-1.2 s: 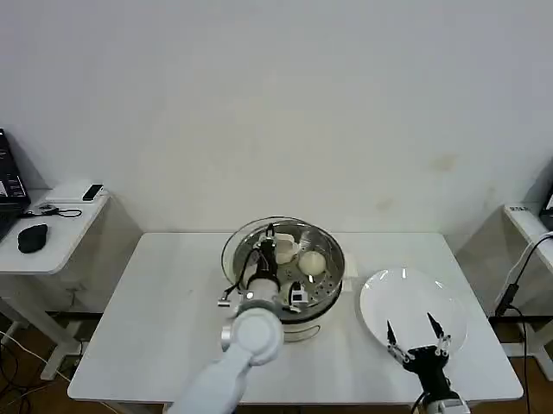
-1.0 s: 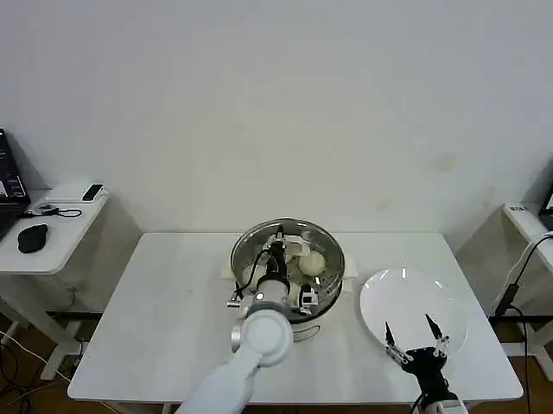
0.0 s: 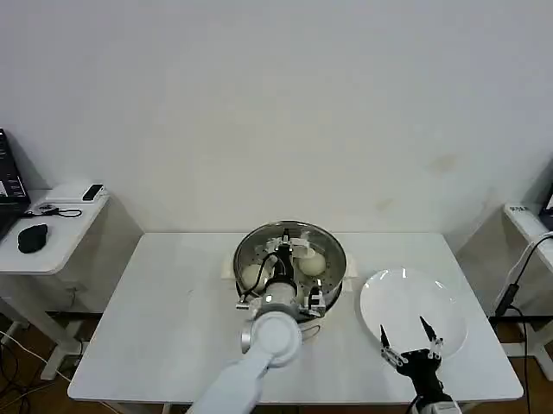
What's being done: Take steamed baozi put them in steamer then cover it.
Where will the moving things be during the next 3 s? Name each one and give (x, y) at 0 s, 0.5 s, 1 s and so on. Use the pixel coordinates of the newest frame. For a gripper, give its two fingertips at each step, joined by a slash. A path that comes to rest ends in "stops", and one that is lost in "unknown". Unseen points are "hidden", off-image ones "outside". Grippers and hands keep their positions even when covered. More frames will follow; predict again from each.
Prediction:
robot's left gripper: (293, 234)/(293, 234) (290, 235)/(290, 235) (290, 234)/(290, 234) (290, 224)/(291, 247) (289, 230)/(292, 253) (267, 234)/(278, 258) (168, 260)/(205, 271)

